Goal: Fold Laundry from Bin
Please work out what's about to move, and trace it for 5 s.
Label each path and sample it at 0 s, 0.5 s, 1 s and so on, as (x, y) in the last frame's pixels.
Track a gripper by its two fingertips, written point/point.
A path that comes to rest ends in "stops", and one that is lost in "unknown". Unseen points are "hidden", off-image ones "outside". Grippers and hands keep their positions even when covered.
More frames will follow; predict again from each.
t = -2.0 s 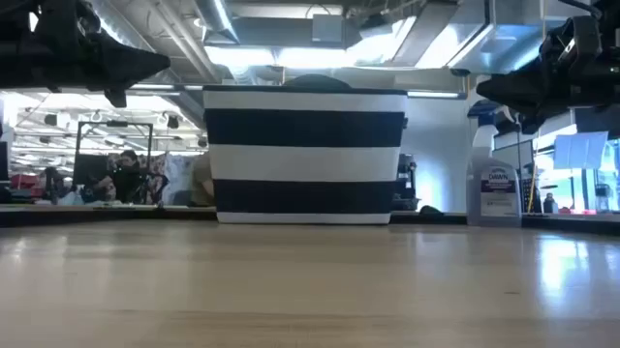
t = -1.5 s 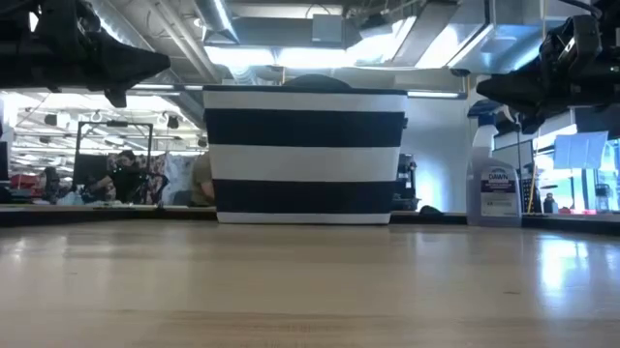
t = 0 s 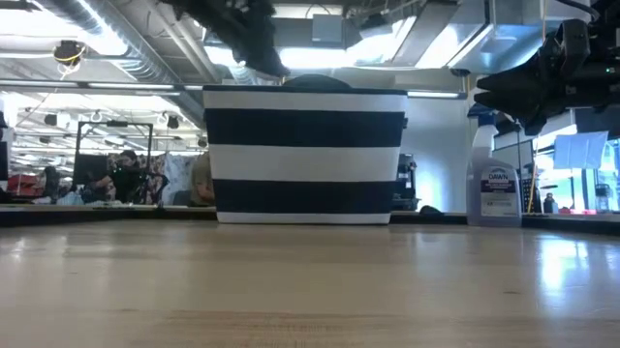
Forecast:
dark green button-up shirt: (310, 140) (310, 142) (290, 89) (269, 37) (250, 32) (234, 101) (218, 169) (206, 196) (197, 195) stops
robot's left gripper: (281, 74)/(287, 74) (294, 101)/(296, 101) (316, 63)/(316, 63) outside outside outside (230, 83)/(229, 83) (162, 167)/(160, 167) (195, 95)/(188, 90) (239, 64)/(233, 55) (253, 124)/(247, 119)
robot's right gripper: (474, 78)/(472, 90) (474, 78)/(472, 91) (474, 76)/(472, 89) (478, 49)/(474, 64) (480, 41)/(476, 57) (479, 44)/(475, 59) (482, 58)/(475, 76) (467, 68)/(459, 85) (438, 100)/(428, 113) (389, 182)/(383, 178) (366, 140)/(365, 139)

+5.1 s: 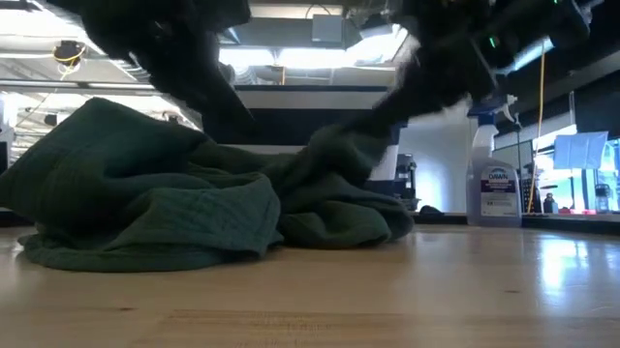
dark green button-up shirt: (194, 195) (203, 190) (221, 187) (281, 162) (271, 159) (277, 158) (277, 158) (277, 157) (280, 148) (285, 115) (286, 88)
robot's left gripper: (260, 132)/(256, 128) (298, 126)/(300, 125) (300, 121)/(300, 121) outside outside outside outside outside outside outside outside
robot's right gripper: (356, 112)/(356, 112) (339, 66)/(339, 67) (352, 14)/(352, 14) outside outside (421, 42)/(420, 49) (364, 135)/(361, 138) (339, 125)/(339, 124) (376, 68)/(376, 68) outside outside

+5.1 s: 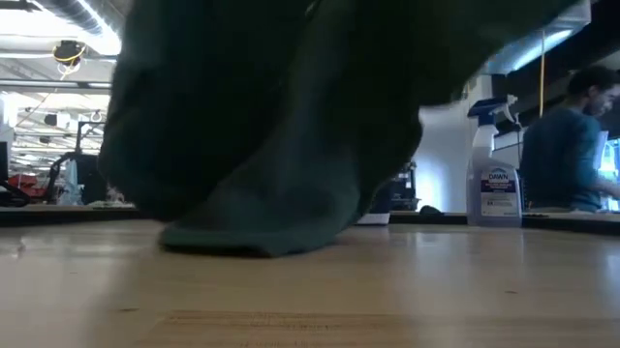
dark green button-up shirt: (286, 82) (293, 81) (306, 98) (309, 131) (310, 167) (310, 213) (310, 244) (310, 251) (310, 256) (310, 256) (304, 252)
robot's left gripper: outside outside outside outside outside outside (137, 135)/(136, 136) (130, 134)/(124, 134) (213, 107)/(210, 103) (196, 197)/(194, 202) (188, 123)/(188, 123)
robot's right gripper: outside outside outside outside outside (446, 18)/(445, 18) (450, 149)/(449, 148) (442, 152)/(440, 148) (431, 134)/(429, 132) (437, 147)/(434, 145) (438, 143)/(435, 140)

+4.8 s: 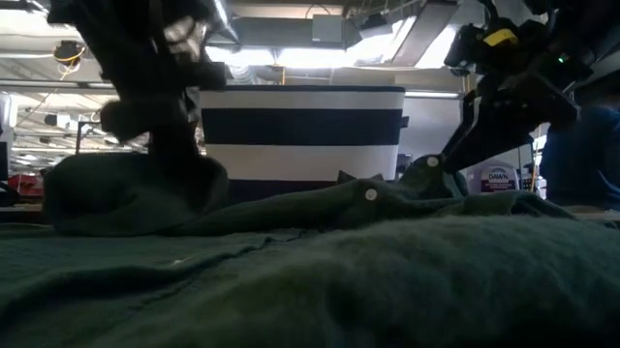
dark green button-up shirt: (310, 256) (295, 246) (295, 249) (295, 249) (295, 249) (295, 249) (296, 250) (298, 252) (299, 253) (302, 256) (305, 261)
robot's left gripper: (205, 174)/(205, 174) (165, 81)/(165, 81) (157, 106)/(157, 106) (156, 111)/(157, 111) (157, 111)/(157, 111) (157, 110)/(157, 111) (146, 116)/(146, 116) (153, 104)/(153, 105) (150, 114)/(152, 119) (160, 90)/(159, 90) (83, 64)/(62, 45)
robot's right gripper: (439, 160)/(435, 155) (431, 120)/(433, 115) (434, 176)/(437, 175) (467, 185)/(453, 194) (512, 186)/(492, 194) (494, 201)/(477, 195) (512, 189)/(511, 188) (507, 140)/(508, 139) (493, 152)/(498, 147) (462, 61)/(456, 80) (604, 145)/(539, 182)

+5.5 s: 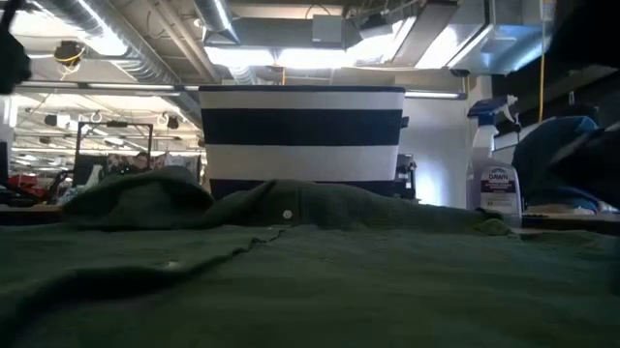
dark green button-up shirt: (308, 266) (305, 227) (305, 227) (305, 227) (305, 227) (305, 229) (303, 248) (304, 268) (310, 270) stops
robot's left gripper: outside outside (149, 109)/(150, 107) (128, 201)/(124, 202) (143, 141)/(147, 144) (188, 196)/(192, 199) (158, 197)/(163, 203) (204, 199)/(207, 203) (162, 216)/(167, 222) (190, 167)/(192, 172) (202, 150)/(198, 144)
robot's right gripper: outside outside (392, 154)/(399, 150) (411, 211)/(417, 204) (421, 196)/(422, 188) (389, 192)/(400, 188) (428, 217)/(440, 211) (396, 202)/(408, 200) (407, 218)/(419, 211) (400, 176)/(409, 172) (404, 138)/(398, 155)

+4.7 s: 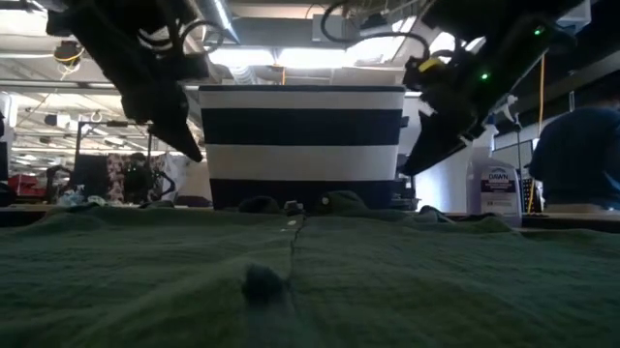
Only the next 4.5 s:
dark green button-up shirt: (310, 269) (310, 269) (310, 269) (310, 269) (310, 269) (310, 269) (310, 269) (310, 269) (310, 207) (310, 145)
robot's left gripper: (200, 155)/(201, 157) (187, 138)/(173, 126) (73, 73)/outside outside outside outside outside outside outside outside
robot's right gripper: (401, 164)/(407, 164) (439, 80)/(411, 121) outside outside outside outside outside outside outside outside

